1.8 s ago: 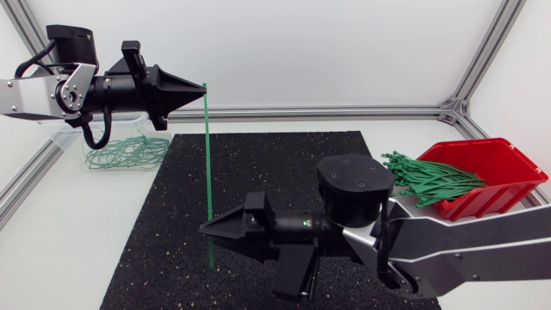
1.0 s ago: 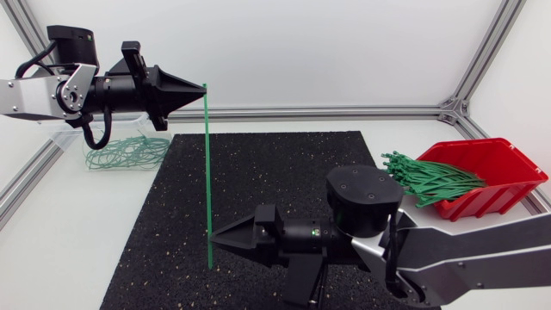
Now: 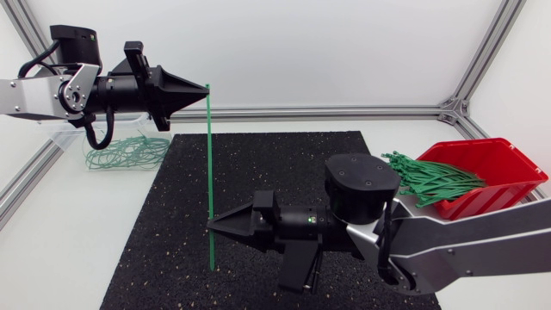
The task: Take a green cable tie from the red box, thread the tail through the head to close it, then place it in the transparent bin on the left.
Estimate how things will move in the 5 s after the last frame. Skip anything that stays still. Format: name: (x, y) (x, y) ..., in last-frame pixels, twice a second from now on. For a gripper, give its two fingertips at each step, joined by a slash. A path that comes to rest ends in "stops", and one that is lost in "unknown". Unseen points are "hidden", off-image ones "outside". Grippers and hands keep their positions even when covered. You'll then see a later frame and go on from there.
green cable tie: (210, 177) (211, 178) (212, 178) (215, 180) (218, 171) (216, 168) (213, 168) (214, 165) (219, 157) (236, 134) (237, 141)
robot's left gripper: (211, 94)/(211, 94) (212, 96)/(212, 96) (213, 96)/(213, 96) (216, 97)/(216, 97) (213, 97)/(213, 97) (214, 109)/(214, 109) (217, 113)/(217, 113) (226, 122)/(226, 122) (235, 115)/(235, 115) (235, 100)/(235, 100) (241, 103)/(241, 103)
robot's right gripper: (210, 227)/(206, 223) (215, 236)/(211, 233) (215, 237)/(211, 234) (211, 236)/(210, 234) (214, 227)/(214, 227) (208, 209)/(208, 209) (202, 214)/(202, 214) (203, 195)/(203, 195) (187, 157)/(187, 157) (213, 61)/(213, 61) (173, 44)/(173, 44)

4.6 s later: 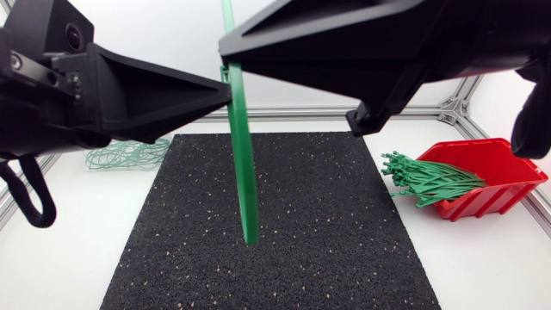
green cable tie: (239, 129) (236, 144) (233, 159) (231, 168) (236, 161) stops
robot's left gripper: (235, 98)/(235, 98) (242, 108)/(242, 108) (234, 114)/(234, 114) (238, 116)/(238, 116) (237, 114)/(237, 114) (236, 112)/(236, 112) (236, 112)/(236, 112) (239, 114)/(239, 114) stops
robot's right gripper: (209, 51)/(209, 51) (172, 52)/(172, 52) (178, 70)/(178, 70) (196, 91)/(196, 91) (207, 92)/(207, 92) (211, 98)/(211, 98) (210, 102)/(210, 102) (203, 106)/(203, 106) (204, 109)/(204, 109) (210, 107)/(210, 107) (211, 107)/(211, 107)

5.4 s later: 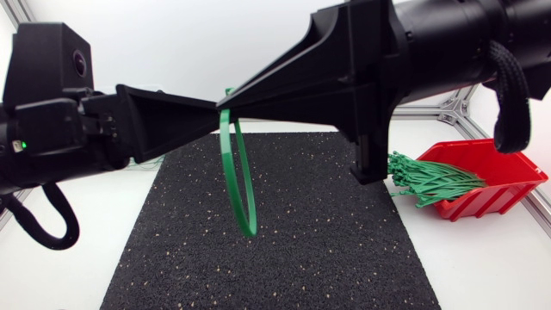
green cable tie: (238, 163) (237, 164) (233, 164) (229, 166) (226, 167) (235, 162) (225, 149) (228, 156) (235, 169) (241, 181) (247, 191)
robot's left gripper: (239, 116)/(240, 116) (239, 116)/(240, 116) (236, 117)/(236, 117) (236, 122)/(236, 122) (235, 128)/(235, 128) (234, 129)/(234, 129) (223, 118)/(223, 118) (224, 117)/(224, 117) (238, 129)/(238, 129) (240, 138)/(241, 139) (248, 161)/(249, 163)
robot's right gripper: (211, 109)/(211, 109) (210, 115)/(210, 115) (208, 110)/(208, 110) (218, 105)/(218, 105) (218, 110)/(218, 110) (217, 109)/(218, 113) (220, 96)/(228, 119) (242, 89)/(248, 112) (234, 95)/(241, 118) (238, 122)/(245, 141) (254, 126)/(261, 147)

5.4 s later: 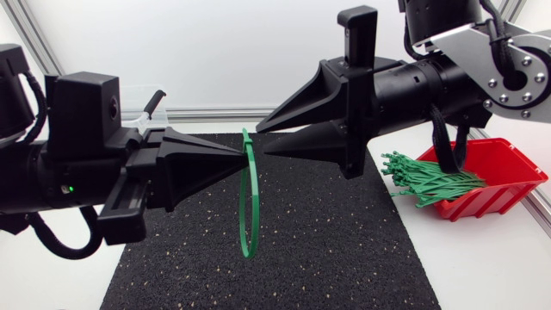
green cable tie: (249, 193) (264, 200) (270, 206) (269, 207) (269, 210) (269, 212) (268, 213) (267, 216) (256, 215) (183, 164) (77, 66)
robot's left gripper: (250, 162)/(251, 164) (260, 171)/(261, 173) (262, 173)/(263, 175) (262, 173)/(263, 175) (262, 177)/(262, 177) (262, 178)/(262, 178) (261, 183)/(261, 184) (262, 193)/(262, 193) (259, 203)/(259, 203) (181, 157)/(181, 157) (42, 40)/(42, 40)
robot's right gripper: (252, 129)/(259, 151) (242, 140)/(249, 160) (245, 139)/(251, 155) (241, 144)/(247, 158) (239, 148)/(244, 160) (235, 160)/(236, 164) (234, 161)/(235, 161) (235, 164)/(235, 164) (242, 153)/(248, 166) (290, 171)/(322, 181) (329, 154)/(366, 158)

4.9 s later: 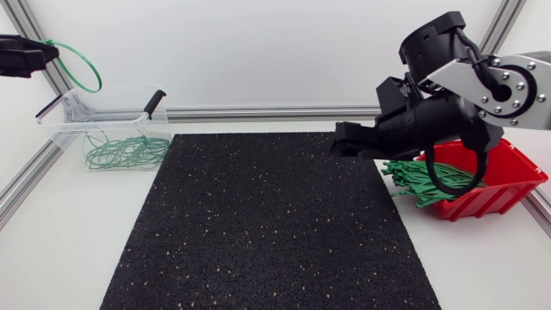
green cable tie: (76, 66) (80, 65) (119, 125) (134, 149) stops
robot's left gripper: (58, 53)/(58, 53) (68, 57)/(68, 57) (98, 106)/(118, 107) (72, 90)/(111, 90) (60, 105)/(105, 104) (56, 143)/(102, 143) (63, 174)/(109, 174) (64, 191)/(111, 190) (61, 193)/(109, 193) (67, 197)/(115, 198) unknown
robot's right gripper: (324, 154)/(361, 158) (332, 171)/(371, 170) (338, 185)/(379, 183) (354, 190)/(396, 188) (387, 194)/(431, 192) (428, 174)/(476, 174) (437, 174)/(486, 176) (435, 182)/(484, 183) (431, 187)/(480, 187) (431, 187)/(480, 187) unknown

